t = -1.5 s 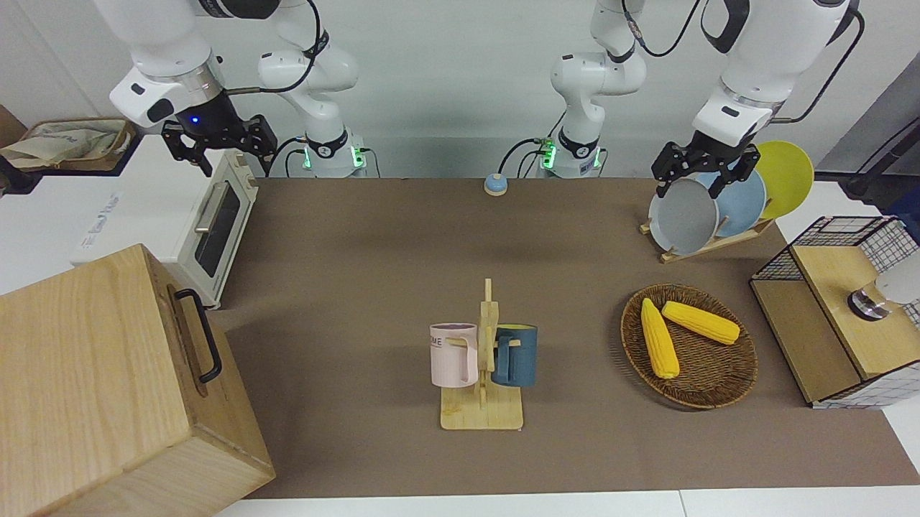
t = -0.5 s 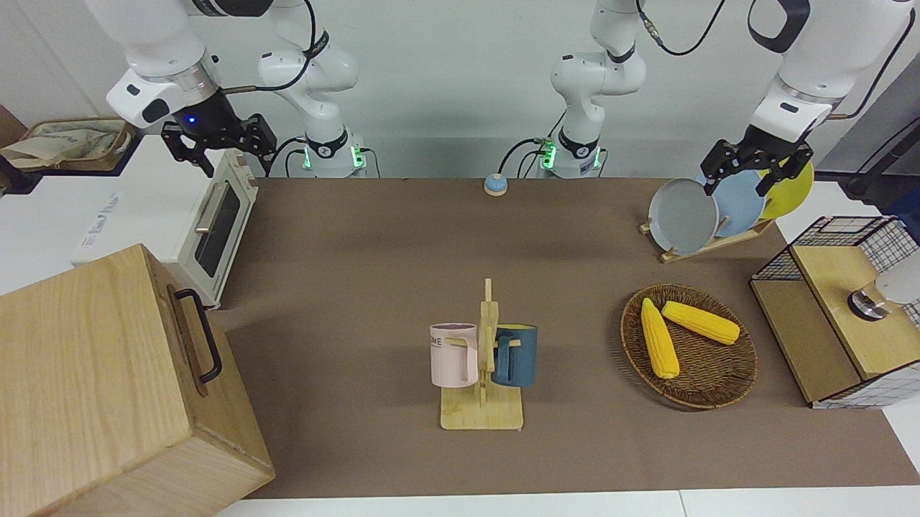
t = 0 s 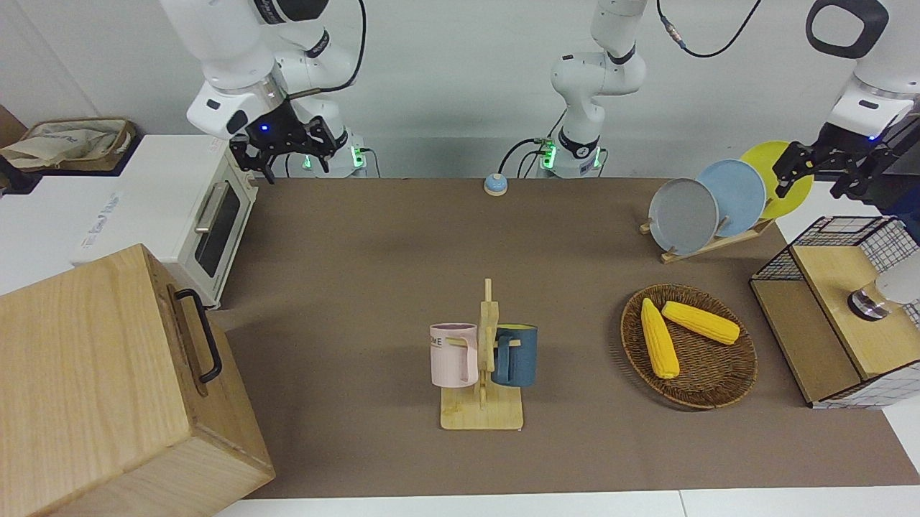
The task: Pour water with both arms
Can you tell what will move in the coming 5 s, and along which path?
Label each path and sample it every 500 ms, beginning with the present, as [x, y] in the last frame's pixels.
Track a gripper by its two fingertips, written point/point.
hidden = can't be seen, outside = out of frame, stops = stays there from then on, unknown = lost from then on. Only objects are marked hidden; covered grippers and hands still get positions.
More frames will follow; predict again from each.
pink mug: [454, 355] [454, 355] [454, 355] [454, 355] [454, 355] [455, 354] [456, 352] [456, 352] [452, 349] [440, 344] [415, 336]
white bottle with metal cap: [896, 286] [896, 286] [896, 286] [896, 286] [896, 286] [896, 286] [897, 287] [897, 287] [902, 285] [913, 264] [913, 224]
left gripper: [270, 181]/[326, 171] [322, 226]/[376, 215] [374, 271]/[426, 259] [398, 305]/[448, 294] [402, 331]/[451, 319] [410, 344]/[445, 330] [425, 345]/[434, 333] [427, 345]/[433, 333] [423, 343]/[429, 332] [412, 337]/[418, 325] [386, 329]/[392, 317]
right gripper: [779, 195]/[835, 197] [817, 207]/[868, 210] [856, 219]/[901, 223] [878, 243]/[916, 242] [888, 272]/[919, 262] [892, 285]/[915, 273] [891, 292]/[904, 278] [893, 293]/[903, 279] [901, 292]/[910, 276] [917, 273]/[919, 258] outside

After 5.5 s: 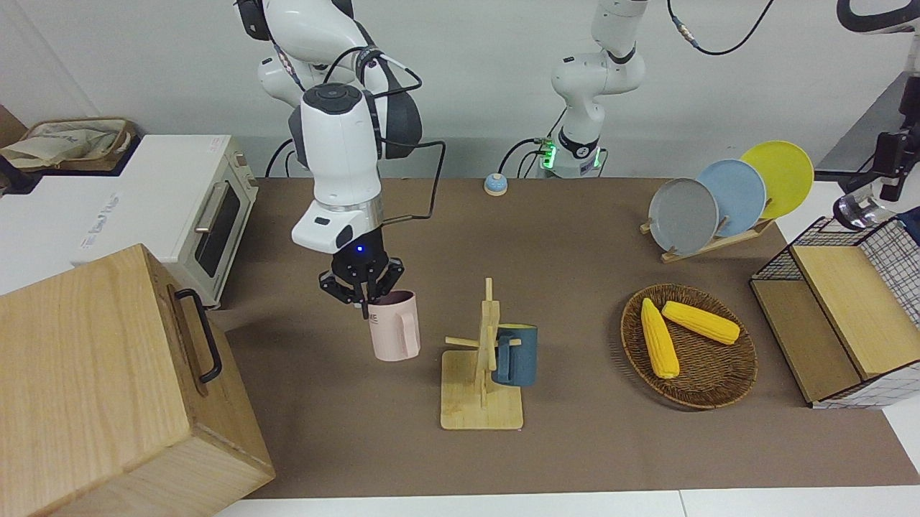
pink mug: [394, 326] [375, 279] [431, 248] [494, 235] [537, 244] [548, 255] [548, 264] stops
white bottle with metal cap: [885, 194] [814, 175] [738, 176] [683, 174] [659, 175] [654, 177] [656, 177] [653, 178] [636, 178] [601, 175] [575, 178]
left gripper: [365, 319]/[371, 306] [349, 272]/[359, 263] [408, 238]/[417, 232] [475, 225]/[483, 220] [519, 236]/[527, 231] [530, 246]/[538, 241] [523, 247]/[549, 248] [508, 235]/[549, 242] [472, 215]/[518, 221] [394, 212]/[444, 215] [322, 205]/[376, 205]
right gripper: [888, 201]/[894, 185] [793, 192]/[817, 179] [715, 191]/[743, 180] [659, 187]/[688, 179] [636, 187]/[665, 180] [632, 188]/[661, 181] [634, 188]/[663, 181] [632, 189]/[661, 182] [615, 188]/[644, 183] [581, 183]/[610, 182] [557, 184]/[586, 186]

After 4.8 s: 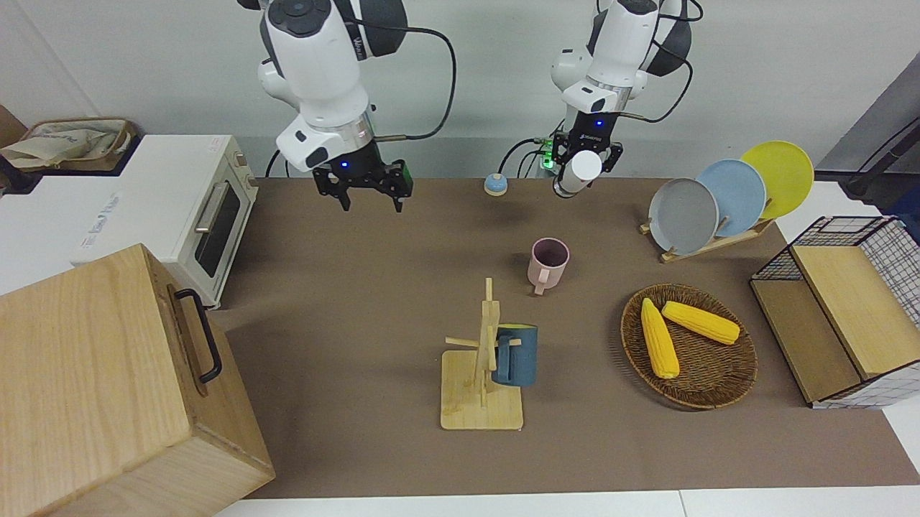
white bottle with metal cap: [579, 172] [569, 186] [559, 201] [557, 209] [559, 215] [561, 217] [561, 218] [561, 218] [562, 217] [566, 214] [570, 210]
left gripper: [346, 210]/[400, 211] [286, 197]/[340, 197] [225, 184]/[280, 183] stops
right gripper: [561, 180]/[589, 181] [551, 192]/[581, 194] [542, 204]/[573, 207] [539, 211]/[572, 213] [542, 213]/[575, 216] [543, 214]/[576, 217] [543, 215]/[576, 218] [543, 215]/[576, 218] [544, 214]/[577, 217] [549, 210]/[582, 213] [552, 208]/[586, 210]

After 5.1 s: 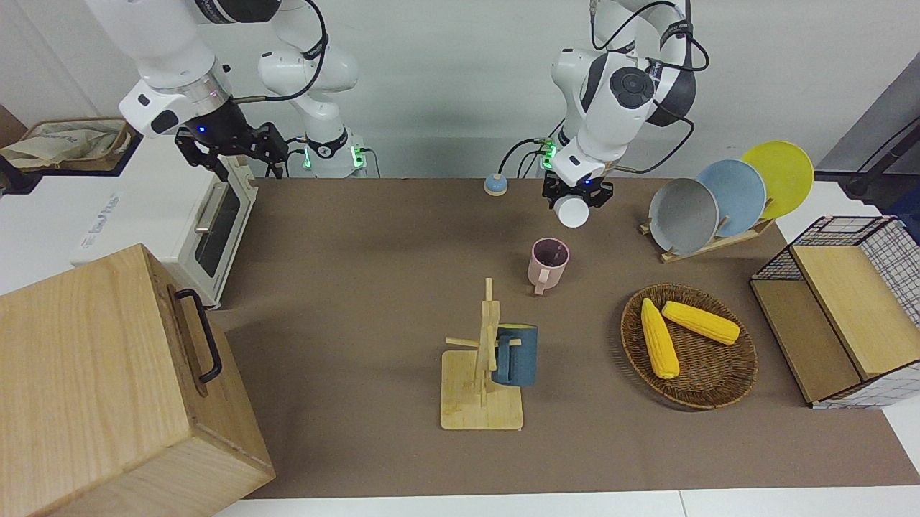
white bottle with metal cap: [571, 210] [565, 214] [561, 217] [589, 217] [655, 221] [756, 229] [818, 239] [880, 249] [909, 261] [903, 276] [900, 281]
right gripper: [552, 208]/[586, 210] [545, 216]/[579, 217] [542, 220]/[576, 221] [567, 223]/[600, 224] [633, 230]/[663, 222] [732, 242]/[760, 229] [804, 249]/[824, 235] [877, 257]/[889, 241] [910, 265]/[917, 250] [901, 281]/[911, 265] [895, 285]/[908, 270]

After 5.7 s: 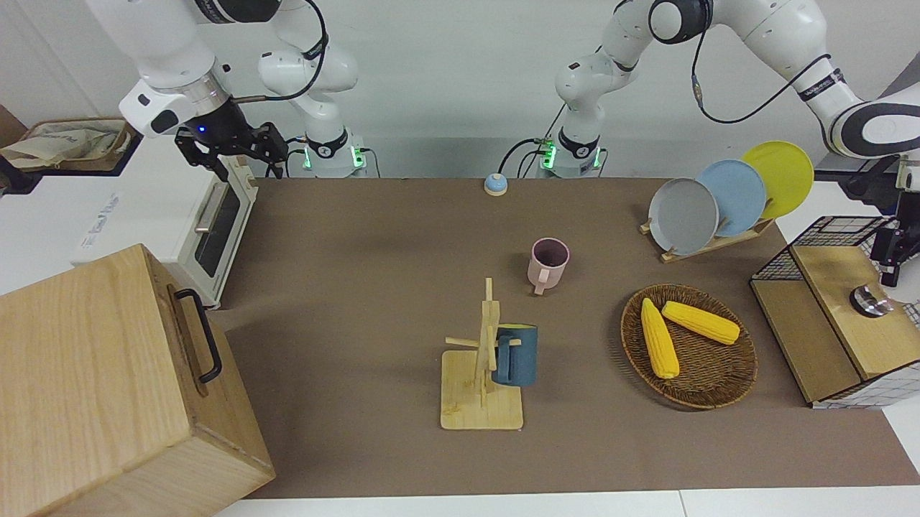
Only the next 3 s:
right gripper: [888, 287]/[907, 273] [881, 277]/[919, 263] [873, 249]/[917, 244] [856, 219]/[906, 221] [801, 214]/[851, 216] [746, 209]/[796, 211] [699, 204]/[749, 207]

